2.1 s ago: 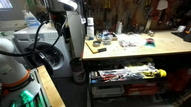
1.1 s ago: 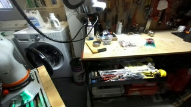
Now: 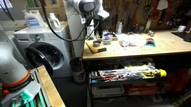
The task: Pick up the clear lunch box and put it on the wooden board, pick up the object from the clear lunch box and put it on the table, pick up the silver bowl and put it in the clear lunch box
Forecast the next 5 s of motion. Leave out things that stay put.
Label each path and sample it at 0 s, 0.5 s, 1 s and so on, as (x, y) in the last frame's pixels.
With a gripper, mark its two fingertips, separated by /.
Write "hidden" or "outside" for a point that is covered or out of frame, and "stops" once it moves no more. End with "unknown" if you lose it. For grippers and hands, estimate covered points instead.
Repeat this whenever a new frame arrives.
clear plastic lunch box: (107, 40) (107, 40) (107, 40) (107, 40) (107, 38) (105, 36) (97, 33) (90, 32) (90, 35) (90, 38) (90, 39)
small gray metal piece: (107, 42) (107, 42) (107, 42) hidden hidden (105, 39) (97, 36) (90, 34) (90, 37) (91, 40) (91, 41)
gripper: (101, 38)/(101, 33) (103, 41)/(104, 36) (106, 43)/(106, 38) (106, 44)/(106, 42) (107, 42)/(107, 42) (108, 37)/(108, 37) (99, 31)/(98, 30) (93, 34)/(93, 33) (93, 37)/(93, 36) (94, 39)/(93, 39) (94, 41)/(93, 39)

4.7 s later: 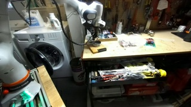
small gray metal piece: (91, 41) (91, 41) (91, 41) (91, 40) (91, 41) (91, 41) (91, 41) (94, 36) (101, 32) (108, 39) (112, 43)
gripper: (94, 40)/(93, 40) (95, 39)/(92, 37) (94, 36)/(90, 32) (92, 38)/(89, 35) (93, 39)/(90, 37) (94, 39)/(91, 38) (93, 39)/(92, 39) (94, 34)/(94, 34) (104, 29)/(103, 29) (114, 38)/(113, 37) (113, 42)/(112, 39)

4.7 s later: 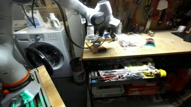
silver bowl: (97, 44) (97, 44) (97, 44) (97, 44) (96, 44) (96, 39) (94, 34) (91, 33) (92, 35) (93, 37) (93, 38)
small gray metal piece: (111, 41) (112, 44) (114, 46) (115, 48) stops
gripper: (114, 41)/(114, 40) (110, 42)/(109, 39) (103, 44)/(100, 39) (100, 46)/(98, 44) (99, 45)/(99, 45) (100, 42)/(100, 42) (99, 34)/(99, 34) (94, 34)/(94, 34) (94, 37)/(94, 37) (96, 37)/(93, 35) (98, 32)/(93, 29)

